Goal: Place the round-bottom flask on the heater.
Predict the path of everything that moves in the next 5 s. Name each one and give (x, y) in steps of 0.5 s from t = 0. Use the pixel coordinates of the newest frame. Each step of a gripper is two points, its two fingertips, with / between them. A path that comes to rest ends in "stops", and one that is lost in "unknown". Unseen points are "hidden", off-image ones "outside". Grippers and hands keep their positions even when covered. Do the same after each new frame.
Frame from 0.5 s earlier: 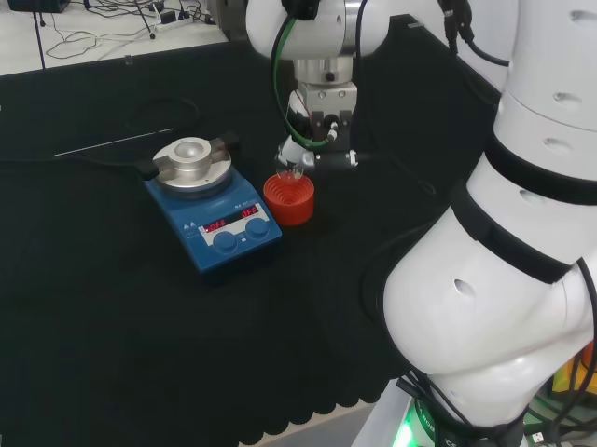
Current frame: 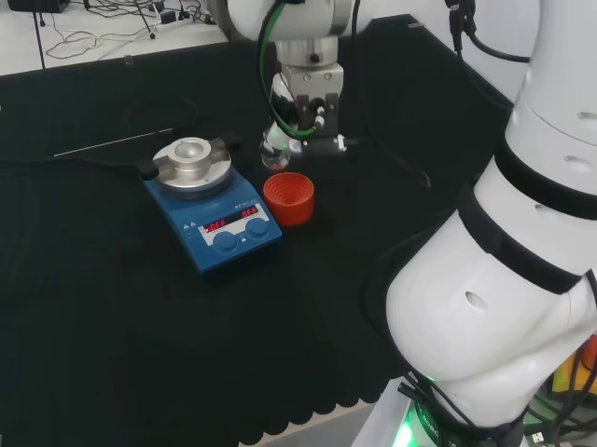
round-bottom glass flask: (275, 153) (241, 147) (206, 140) (172, 134) (169, 140) (178, 138) (196, 131) (196, 128) (190, 127) (189, 133) (185, 139)
robot gripper: (266, 143)/(285, 150) (231, 137)/(249, 143) (196, 131)/(214, 137) (160, 125)/(179, 130) (156, 130)/(174, 136) (166, 128)/(185, 134) (187, 122)/(205, 127) (187, 119)/(205, 124) (181, 117)/(200, 123) (179, 123)/(198, 129) (172, 129)/(191, 135)

